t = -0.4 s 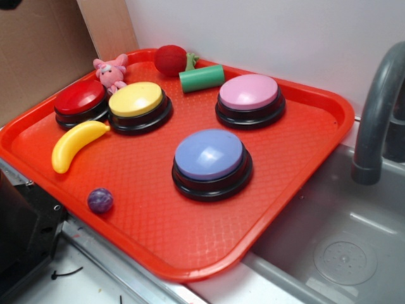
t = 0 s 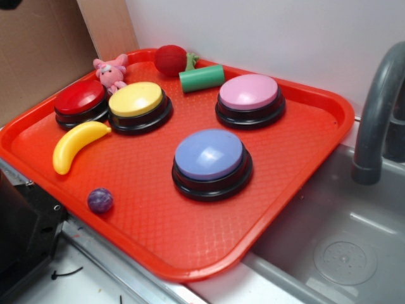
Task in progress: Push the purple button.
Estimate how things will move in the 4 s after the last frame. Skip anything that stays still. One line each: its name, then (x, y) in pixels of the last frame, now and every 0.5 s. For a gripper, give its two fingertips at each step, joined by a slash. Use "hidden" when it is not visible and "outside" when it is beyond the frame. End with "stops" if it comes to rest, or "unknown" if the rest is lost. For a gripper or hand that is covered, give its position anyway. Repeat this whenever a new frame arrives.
robot's right gripper: outside (179, 73)/(197, 108) (212, 117)/(221, 153) (214, 131)/(220, 169) (214, 135)/(221, 173) (198, 139)/(202, 179) (173, 73)/(180, 111) (147, 55)/(156, 92) (123, 40)/(133, 70)

